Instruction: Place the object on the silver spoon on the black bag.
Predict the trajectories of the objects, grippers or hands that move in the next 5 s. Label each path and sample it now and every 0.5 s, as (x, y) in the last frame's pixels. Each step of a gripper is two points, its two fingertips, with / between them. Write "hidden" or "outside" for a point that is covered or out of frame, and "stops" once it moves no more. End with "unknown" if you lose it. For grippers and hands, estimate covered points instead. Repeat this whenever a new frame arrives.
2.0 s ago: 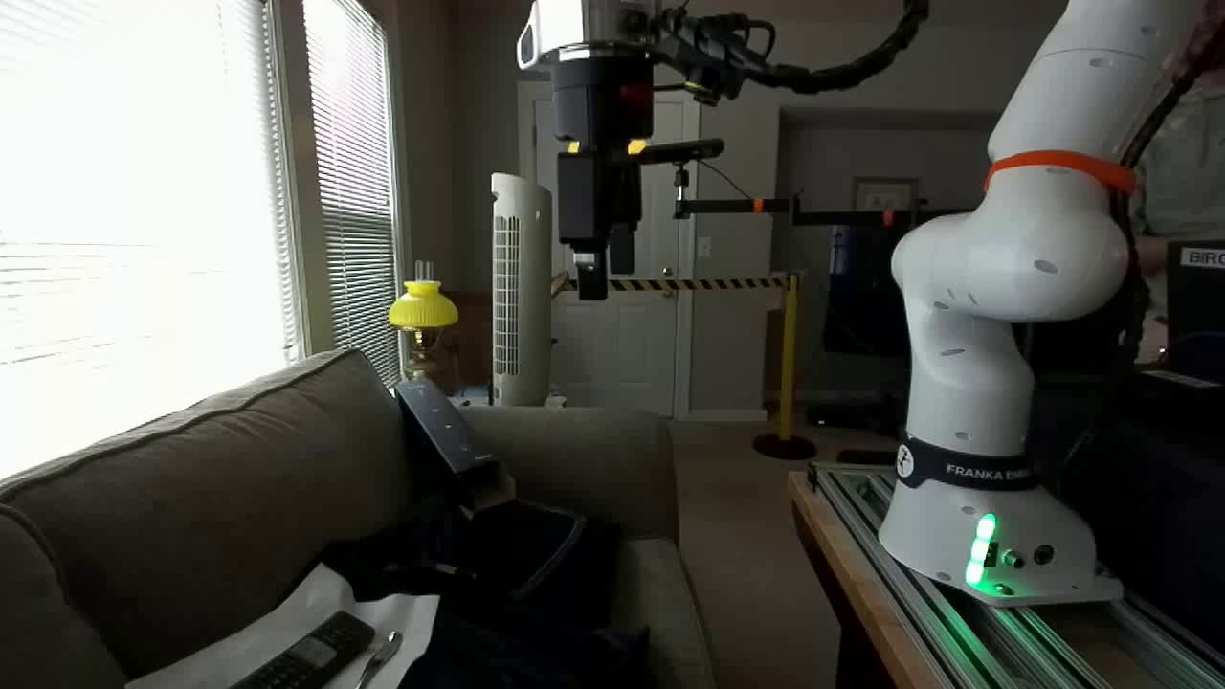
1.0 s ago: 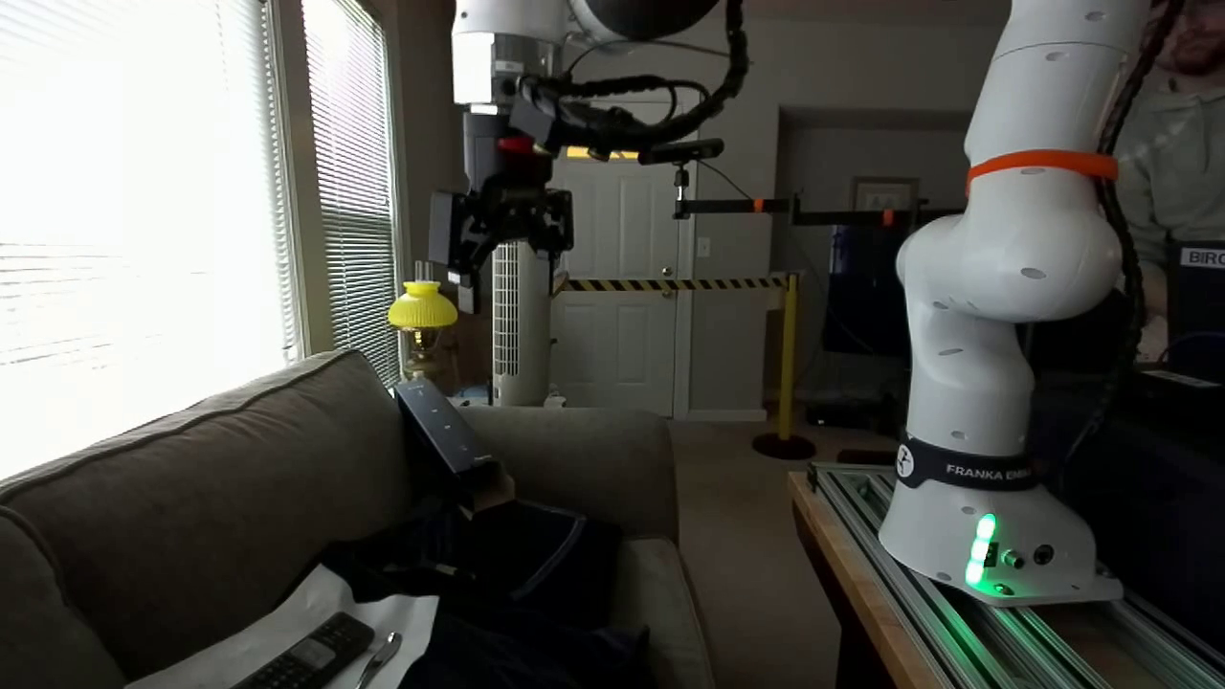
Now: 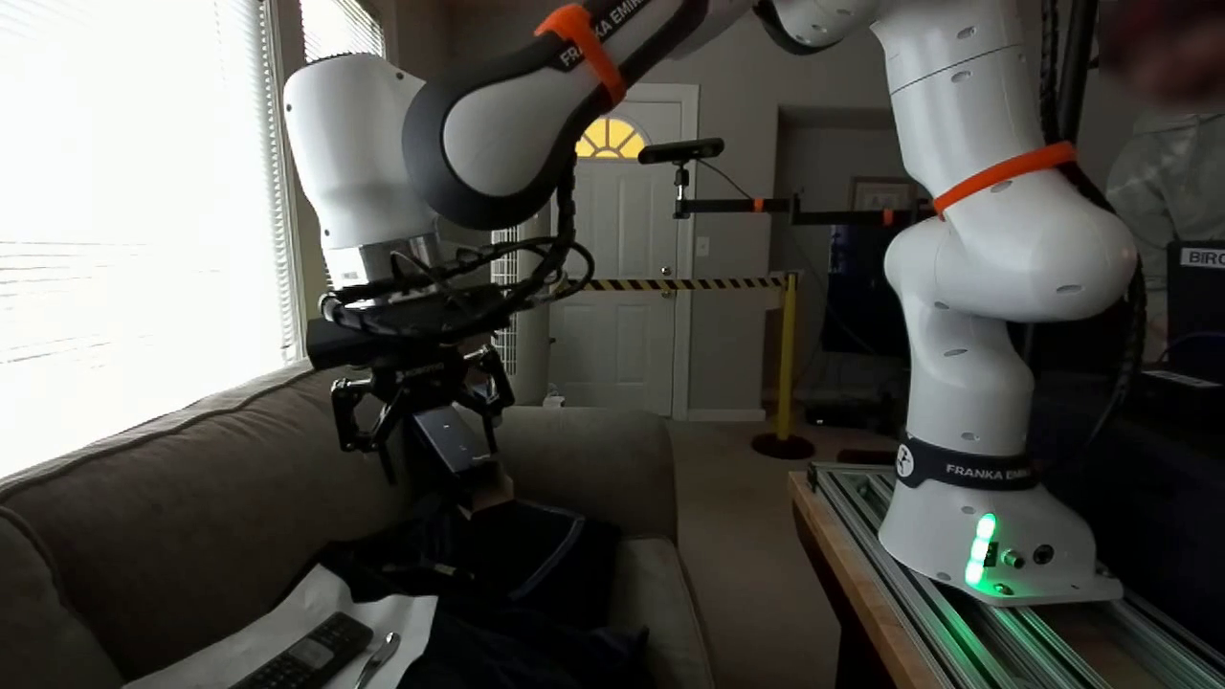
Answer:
gripper: (488, 450)/(398, 479) (483, 461)/(392, 490) (463, 491)/(368, 514) (415, 560)/(317, 569) (414, 563)/(316, 571) (417, 595)/(315, 611) (410, 617)/(321, 631) (405, 641)/(349, 652) (401, 653)/(345, 664) (389, 662)/(327, 674) (378, 675)/(323, 685)

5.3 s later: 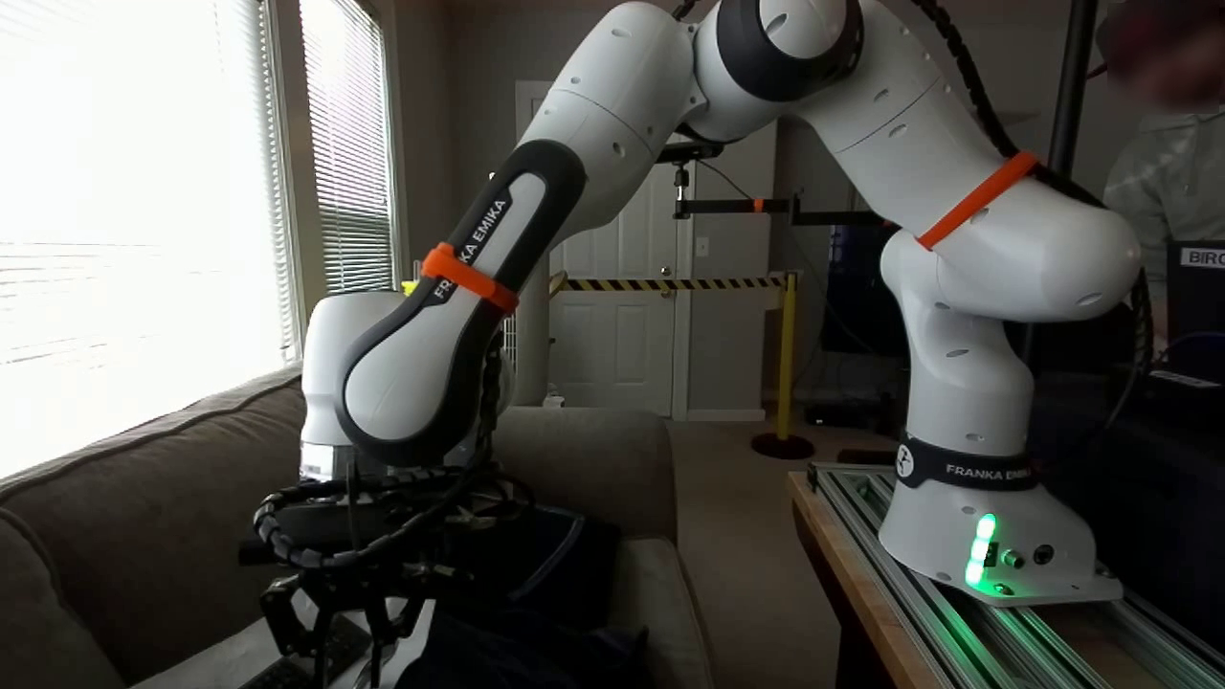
silver spoon: (371, 670) (371, 670) (370, 670) (364, 673) (365, 664) (374, 610) (400, 521) (444, 483) (479, 453) (487, 445) (487, 438)
gripper: (375, 680)/outside (378, 685)/outside outside outside (366, 668)/(356, 670) (374, 615)/(365, 616) (406, 509)/(399, 509) (457, 467)/(451, 466) (487, 451)/(482, 451) (493, 446)/(489, 446) (489, 442)/(485, 441)

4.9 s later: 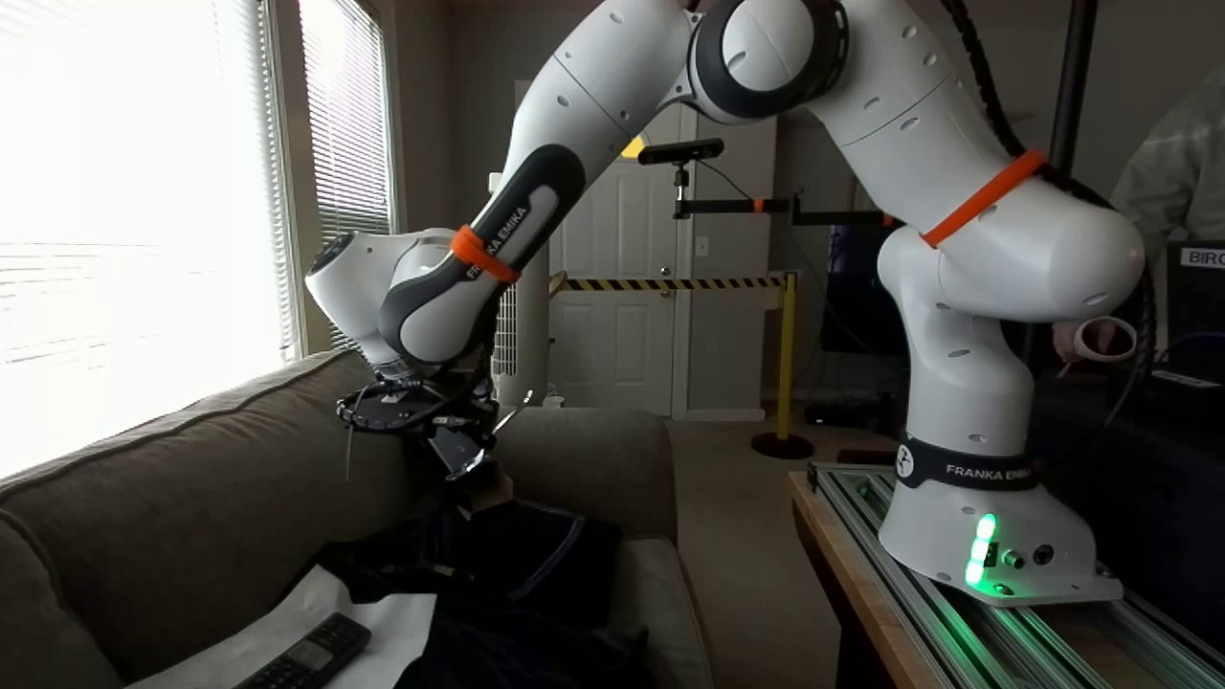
silver spoon: (488, 440) (484, 432) (481, 427) (477, 426) (468, 429) (447, 434) (412, 454) (420, 462) (433, 478) (447, 492) (455, 499)
gripper: (491, 443)/(487, 443) (486, 437)/(482, 437) (483, 433)/(479, 433) (480, 428)/(476, 428) (471, 429)/(467, 429) (454, 434)/(450, 434) (401, 457)/(397, 456) (422, 470)/(419, 468) (442, 487)/(441, 485) (440, 497)/(440, 494) (448, 507)/(448, 504)

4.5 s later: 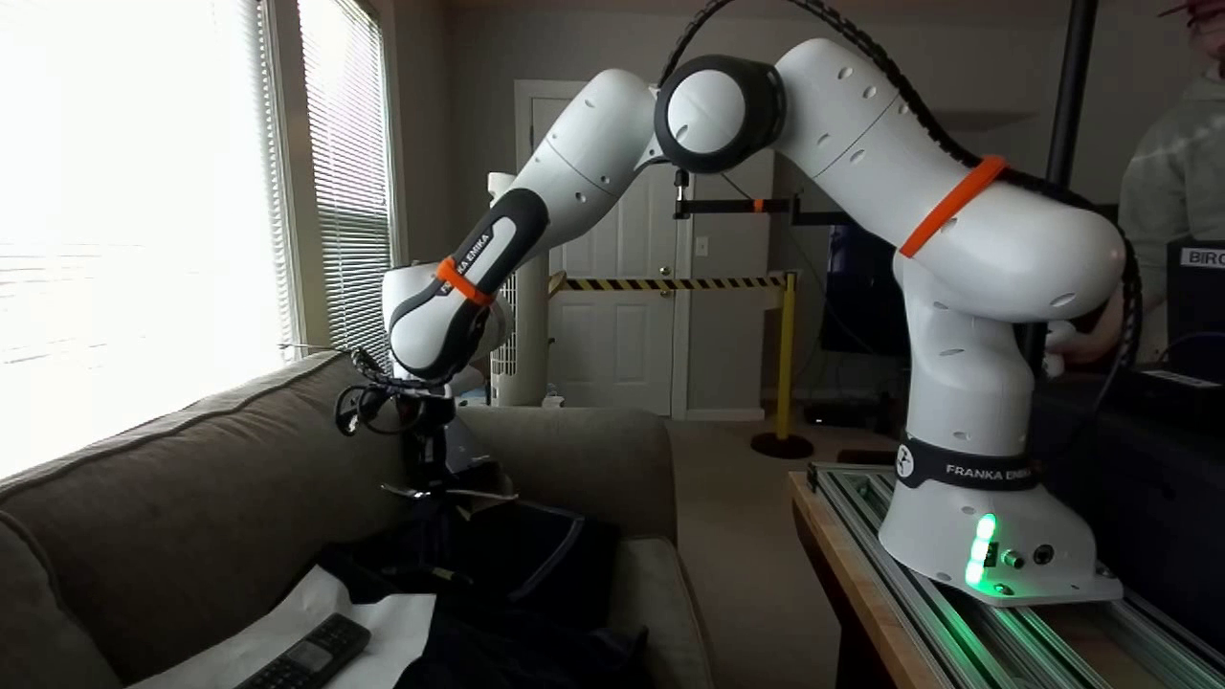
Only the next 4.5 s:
silver spoon: (446, 492) (454, 498) (462, 504) (463, 509) (451, 507) (447, 517) (444, 529) stops
gripper: (440, 496)/(440, 493) (448, 507)/(448, 504) (455, 510)/(455, 507) (456, 513)/(456, 510) (444, 510)/(444, 506) (442, 520)/(442, 516) (422, 506)/(417, 488) (429, 465)/(403, 447) (487, 413)/(442, 411) (544, 365)/(478, 375)

